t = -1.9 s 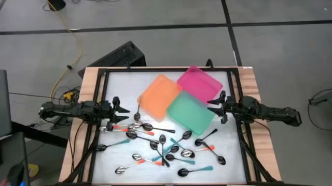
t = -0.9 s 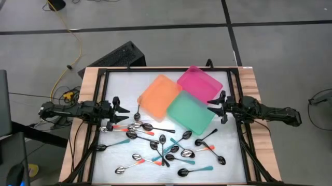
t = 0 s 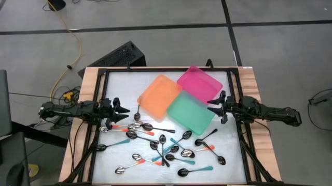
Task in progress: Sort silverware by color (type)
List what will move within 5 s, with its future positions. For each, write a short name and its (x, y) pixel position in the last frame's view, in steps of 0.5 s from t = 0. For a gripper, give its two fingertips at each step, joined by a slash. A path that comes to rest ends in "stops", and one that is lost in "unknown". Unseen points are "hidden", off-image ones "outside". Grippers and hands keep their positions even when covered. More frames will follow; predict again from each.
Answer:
robot's left gripper: (130, 112)/(129, 116) (129, 105)/(128, 107) (128, 101)/(128, 102) (127, 98)/(127, 99) (118, 91)/(115, 92) (119, 81)/(119, 84) (127, 83)/(127, 87) stops
robot's right gripper: (207, 109)/(207, 102) (207, 108)/(207, 102) (208, 106)/(208, 101) (214, 95)/(212, 93) (223, 90)/(220, 87) (217, 92)/(218, 89) (212, 117)/(215, 113) (215, 142)/(219, 136) (214, 156)/(217, 150) (213, 153)/(216, 147) (213, 152)/(216, 148)

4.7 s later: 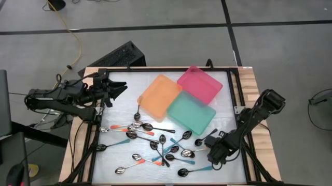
black spoon: hidden hidden hidden hidden (214, 149) (204, 131) (202, 103) (205, 79) (206, 83) (204, 83) (203, 83)
robot's right gripper: (213, 153)/(216, 147) (214, 151)/(215, 149) (214, 152)/(214, 152) (214, 155)/(214, 155) (216, 154)/(216, 153) (203, 131)/(203, 131) (200, 101)/(200, 101) (203, 77)/(204, 77) (202, 85)/(202, 85) (201, 83)/(201, 82) (201, 83)/(201, 82)

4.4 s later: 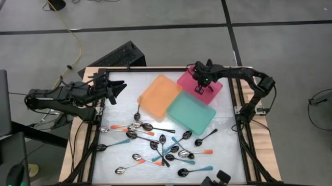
robot's right gripper: (201, 83)/(202, 83) (200, 82)/(200, 82) (199, 81)/(199, 81) (198, 83)/(198, 83) (198, 84)/(199, 83) (199, 85)/(200, 83) (198, 77)/(200, 75) (197, 85)/(199, 83) (204, 122)/(204, 119) (208, 147)/(208, 143) (205, 146)/(204, 142)

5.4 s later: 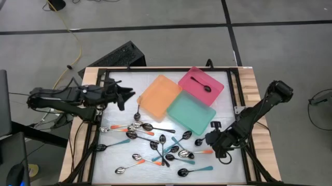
orange-handled silver spoon: (128, 125) (128, 125) (128, 125) (128, 125) (127, 123) (127, 122) (128, 121) (132, 122) (135, 122) (138, 111) (141, 100)
black spoon: (139, 110) (139, 110) (139, 110) (139, 109) (139, 108) (139, 107) (139, 106) (139, 104) stops
robot's left gripper: (134, 90)/(136, 93) (138, 116)/(139, 120) (127, 119)/(129, 123) (125, 122)/(126, 125) (125, 122)/(126, 126) (124, 122)/(125, 126) (125, 124)/(125, 124) (127, 124)/(127, 124) (133, 126)/(133, 126) (141, 122)/(141, 122) (145, 107)/(145, 107)
robot's right gripper: (210, 144)/(209, 140) (209, 146)/(209, 142) (208, 147)/(208, 144) (208, 147)/(208, 143) (207, 147)/(208, 143) (207, 146)/(207, 143) (207, 146)/(207, 143) (206, 146)/(207, 143) (204, 148)/(205, 144) (203, 150)/(203, 147) (194, 112)/(195, 109)

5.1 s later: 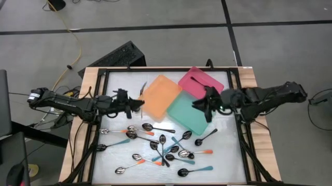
orange-handled silver spoon: (142, 98) (149, 93) (152, 89) (153, 88) (154, 89) (155, 89) (157, 90) (159, 91) (159, 88) (163, 82) (160, 87)
robot's left gripper: (145, 102)/(145, 102) (151, 97)/(151, 97) (154, 92)/(154, 92) (155, 92)/(155, 92) (154, 92)/(155, 92) (155, 92)/(155, 92) (159, 93)/(159, 93) (161, 94)/(161, 94) (160, 94)/(160, 95) (158, 100)/(159, 103) (135, 84)/(137, 86)
robot's right gripper: (191, 106)/(192, 103) (166, 93)/(167, 90) (160, 94)/(161, 91) (152, 94)/(153, 91) (156, 95)/(156, 90) (154, 91)/(156, 84) (154, 92)/(156, 85) (155, 92)/(156, 90) (156, 89)/(156, 89) (162, 80)/(162, 80) (161, 87)/(161, 86)

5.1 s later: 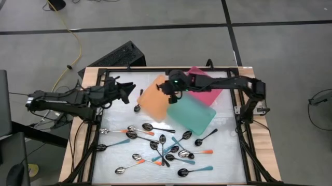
orange-handled silver spoon: (159, 88) (154, 92) (155, 94) (157, 96) (158, 97) stops
robot's left gripper: (133, 83)/(136, 85) (134, 86)/(137, 88) (134, 87)/(136, 89) (133, 87)/(136, 89) (133, 87)/(136, 89) (133, 87)/(136, 89) (133, 87)/(136, 89) (133, 88)/(136, 90) (137, 95)/(139, 98) (142, 115)/(142, 119) (146, 126)/(146, 130)
robot's right gripper: (159, 88)/(159, 87) (153, 93)/(153, 93) (155, 97)/(155, 97) (155, 98)/(155, 98) (157, 100)/(157, 99) (159, 100)/(159, 100) (160, 101)/(158, 99) (154, 92)/(152, 89) (168, 72)/(167, 69) (204, 77)/(204, 73) (223, 86)/(223, 82)

